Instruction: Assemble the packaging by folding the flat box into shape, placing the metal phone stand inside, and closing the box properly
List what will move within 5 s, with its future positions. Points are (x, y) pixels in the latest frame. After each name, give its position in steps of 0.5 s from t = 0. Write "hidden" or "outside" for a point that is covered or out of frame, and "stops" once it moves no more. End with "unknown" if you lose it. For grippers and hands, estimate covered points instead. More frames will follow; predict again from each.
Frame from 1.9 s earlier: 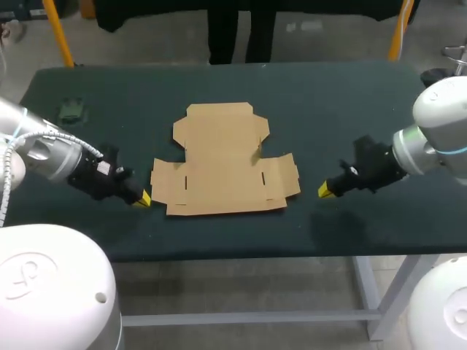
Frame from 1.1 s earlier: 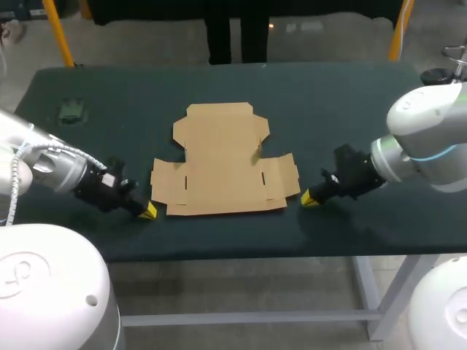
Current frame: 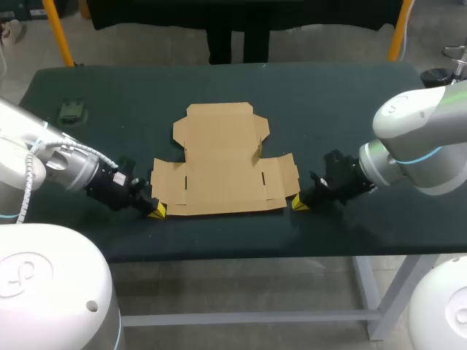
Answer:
robot's left gripper: (159, 212) (161, 212) (162, 211) (166, 209) (166, 207) (166, 207) (171, 206) (173, 206) (178, 205) (184, 204) (186, 204)
robot's right gripper: (298, 206) (295, 207) (290, 204) (288, 201) (289, 201) (288, 200) (286, 199) (284, 197) (281, 196) (277, 197) (274, 198)

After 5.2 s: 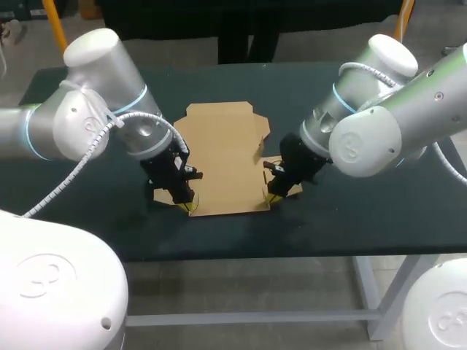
robot's left gripper: (188, 204) (191, 205) (193, 205) (195, 209) (195, 210) (195, 211) (192, 202) (177, 185) (165, 168) (151, 145) (143, 134)
robot's right gripper: (273, 198) (271, 199) (270, 199) (270, 201) (267, 204) (267, 208) (274, 195) (288, 183) (300, 161) (310, 140) (309, 136)

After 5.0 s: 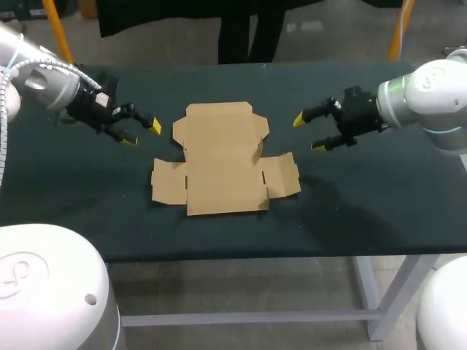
robot's left gripper: (143, 134) (146, 128) (147, 116) (148, 111) (149, 111) (149, 111) (145, 113) stops
robot's right gripper: (309, 136) (305, 131) (299, 125) (288, 126) (280, 127) (274, 128) (268, 128) (262, 126) (263, 122) (264, 117) (267, 116)

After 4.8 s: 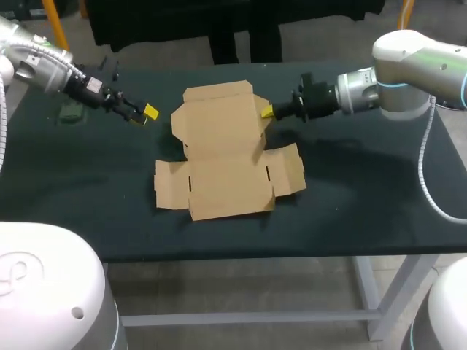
brown cardboard box: (226, 155) (226, 152) (227, 144) (225, 138) (219, 132) (214, 128) (212, 126) (212, 124) (213, 121) (214, 119) (218, 114)
robot's left gripper: (145, 116) (149, 116) (146, 108) (159, 103) (171, 100) (181, 95) (185, 92) (187, 91) (188, 91) (188, 87) (194, 81)
robot's right gripper: (267, 116) (267, 112) (269, 103) (269, 98) (264, 93) (259, 89) (258, 88) (259, 88) (261, 87) (276, 81) (296, 90)

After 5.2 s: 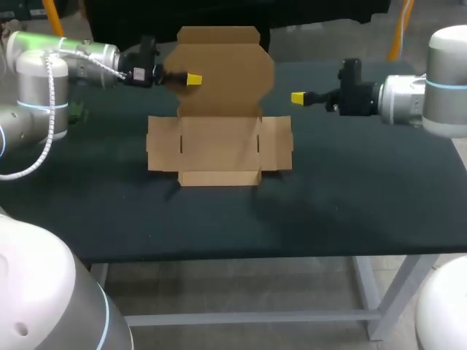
brown cardboard box: (220, 112) (223, 109) (229, 107) (234, 104) (240, 99) (245, 101) (242, 106) (242, 108) (241, 111) stops
robot's left gripper: (196, 78) (199, 76) (201, 74) (208, 72) (214, 68) (219, 72) (217, 77) (214, 79) (215, 82) (214, 86) (214, 86)
robot's right gripper: (298, 98) (305, 103) (299, 102) (304, 118) (315, 131) (318, 140) (313, 148) (306, 151) (294, 153) (283, 158) (280, 159)

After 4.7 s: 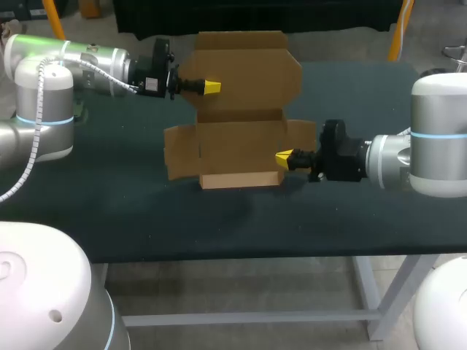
brown cardboard box: (240, 113) (240, 113) (240, 114) (240, 115) (239, 115) (239, 115) (239, 115) (239, 115) (239, 117) (240, 121) (240, 128)
robot's left gripper: (214, 86) (214, 86) (214, 87) (214, 88) (213, 89) (213, 89) (213, 89) (213, 89) (213, 90) (213, 98) (214, 112)
robot's right gripper: (283, 158) (272, 168) (260, 172) (255, 174) (251, 179) (244, 180) (242, 181) stops

